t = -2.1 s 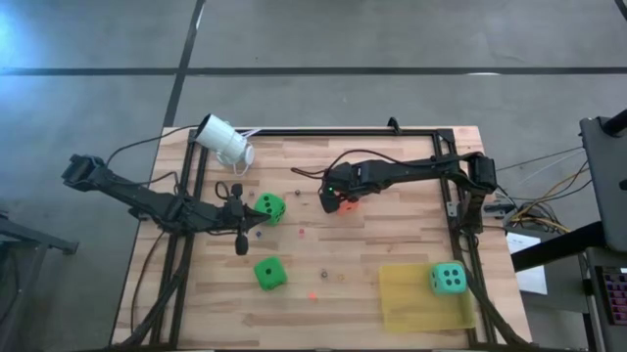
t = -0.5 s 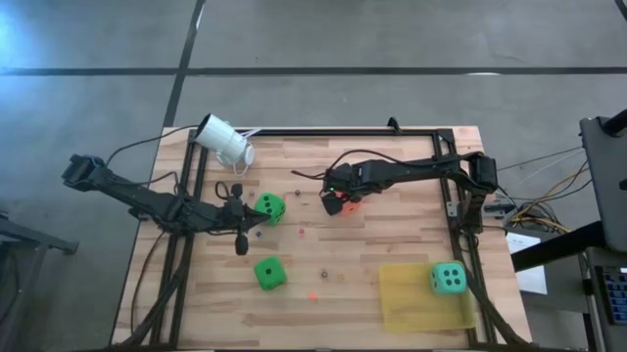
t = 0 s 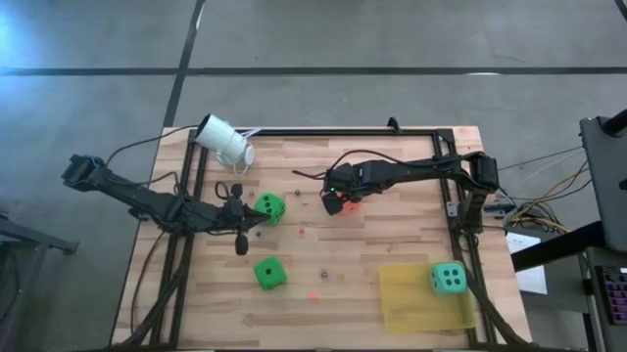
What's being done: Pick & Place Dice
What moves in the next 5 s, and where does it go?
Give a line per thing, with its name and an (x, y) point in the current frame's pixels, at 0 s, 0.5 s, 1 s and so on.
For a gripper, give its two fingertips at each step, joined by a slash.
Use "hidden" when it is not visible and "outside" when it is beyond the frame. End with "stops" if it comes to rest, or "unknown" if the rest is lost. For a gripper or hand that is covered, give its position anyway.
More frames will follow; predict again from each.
robot's right gripper: (338, 202)/(356, 193) (337, 200)/(354, 191) (341, 198)/(355, 189) (342, 198)/(357, 191) (344, 200)/(359, 193) (344, 200)/(359, 195) (348, 198)/(367, 192) stops

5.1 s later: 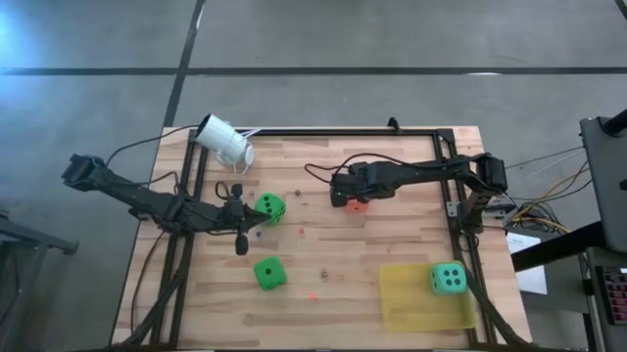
large red die: (356, 202) (355, 202) (355, 202) (355, 202) (355, 202) (355, 202) hidden hidden (406, 254) (413, 263) (419, 279)
robot's right gripper: (344, 196)/(368, 193) (344, 197)/(367, 193) (344, 198)/(367, 194) (346, 197)/(365, 195) (346, 204)/(362, 194) (347, 206)/(362, 195) (352, 215)/(366, 203) (376, 233)/(391, 220) (405, 261)/(422, 249) (411, 272)/(428, 260) (419, 288)/(438, 279)

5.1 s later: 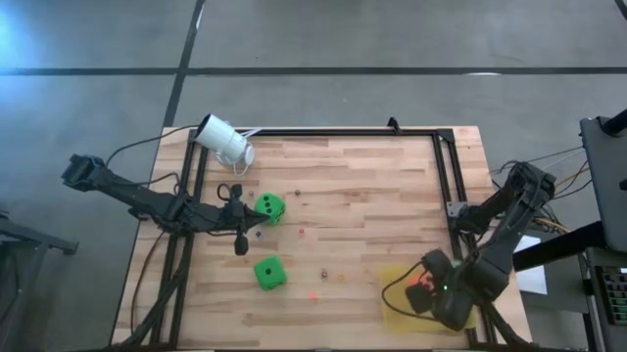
large red die: (421, 284) (434, 293) (442, 299) stops
robot's left gripper: (270, 218)/(270, 218) (269, 218)/(269, 218) (270, 218)/(270, 218) (270, 218)/(270, 218) (271, 228)/(271, 229) (268, 243)/(268, 243) stops
robot's right gripper: (419, 297)/(437, 289) (437, 311)/(458, 303) (442, 308)/(464, 301) (441, 308)/(463, 301) (439, 309)/(464, 300) (439, 309)/(464, 300) (439, 309)/(464, 300) (439, 309)/(463, 300) (438, 310)/(463, 301) (440, 309)/(466, 301) (438, 309)/(468, 303)

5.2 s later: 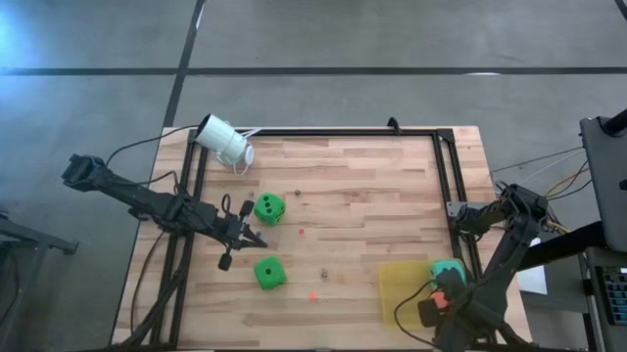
large red die: (443, 301) (442, 304) hidden (451, 304) (454, 304) (457, 304) hidden hidden (458, 309) stops
robot's right gripper: (440, 309)/(470, 304) (406, 292)/(433, 287) (397, 297)/(424, 295) (399, 305)/(426, 305) (409, 308)/(437, 308) (415, 308)/(444, 308) (409, 302)/(437, 300) (382, 274)/(406, 263) (372, 265)/(395, 247) stops

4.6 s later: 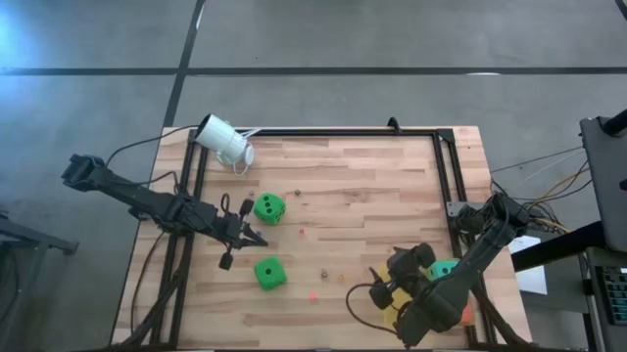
large green die: (269, 208) (269, 208) (269, 208) (271, 209) (280, 213) (299, 219) (312, 222) (312, 222) (313, 222) (319, 218) (333, 213)
tiny pink die: (301, 232) (301, 232) (301, 232) (301, 232) (301, 232) (305, 235) (316, 241) stops
robot's left gripper: (268, 245)/(267, 246) (266, 224)/(266, 225) (258, 202)/(258, 203) (257, 198)/(257, 198) (271, 203)/(271, 203) (293, 209)/(293, 209) (306, 207)/(306, 208) (291, 224)/(291, 224) (294, 233)/(294, 233) (303, 225)/(303, 226) (318, 212)/(318, 212)

